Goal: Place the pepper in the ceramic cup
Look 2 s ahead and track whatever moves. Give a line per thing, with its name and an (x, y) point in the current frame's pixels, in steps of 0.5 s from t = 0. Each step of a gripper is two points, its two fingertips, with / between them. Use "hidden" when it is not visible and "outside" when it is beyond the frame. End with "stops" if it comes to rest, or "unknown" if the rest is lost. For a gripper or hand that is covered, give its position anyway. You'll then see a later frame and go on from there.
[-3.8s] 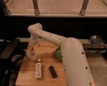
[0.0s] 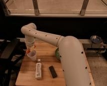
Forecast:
robot's right gripper: (31, 52)/(29, 51) (31, 52)/(29, 50) (31, 52)/(29, 50) (31, 52)/(29, 50) (34, 54)/(27, 48)

